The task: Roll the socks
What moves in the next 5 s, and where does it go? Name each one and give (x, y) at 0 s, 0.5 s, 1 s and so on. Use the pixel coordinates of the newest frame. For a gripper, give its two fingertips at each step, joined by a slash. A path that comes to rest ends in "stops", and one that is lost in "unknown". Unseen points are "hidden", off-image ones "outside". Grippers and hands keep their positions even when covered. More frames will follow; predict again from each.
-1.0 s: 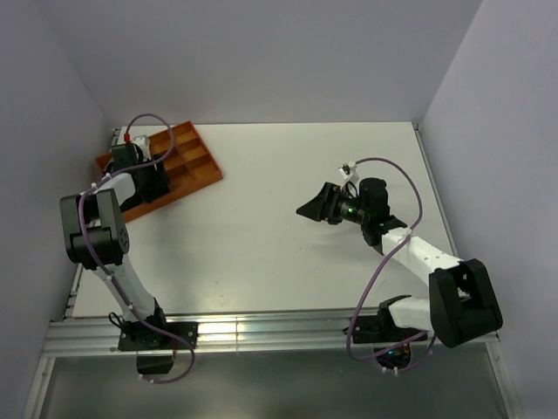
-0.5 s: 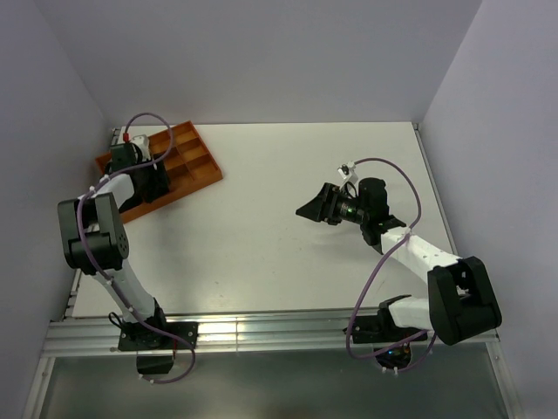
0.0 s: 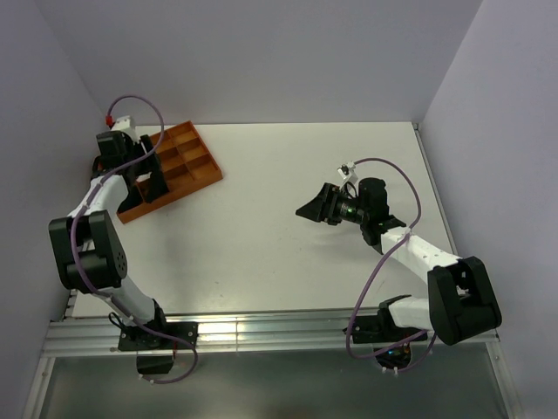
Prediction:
robot's left gripper: (141, 164)/(160, 160) (154, 181)/(159, 179) (156, 186)/(162, 184) (145, 184)/(163, 179) (147, 189)/(156, 186) (151, 196)/(154, 195) (152, 198)/(155, 197) (138, 182)/(157, 175) (72, 164)/(113, 151) (38, 222)/(78, 200) (38, 237)/(75, 211)
robot's right gripper: (297, 211)/(308, 213) (297, 211)/(308, 213) (297, 211)/(308, 214) (297, 212)/(308, 214) (297, 212)/(308, 214) (297, 212)/(308, 213) (297, 212)/(308, 214) (301, 196)/(313, 197) (349, 170)/(372, 170) (402, 193)/(434, 195) (407, 206)/(439, 210)

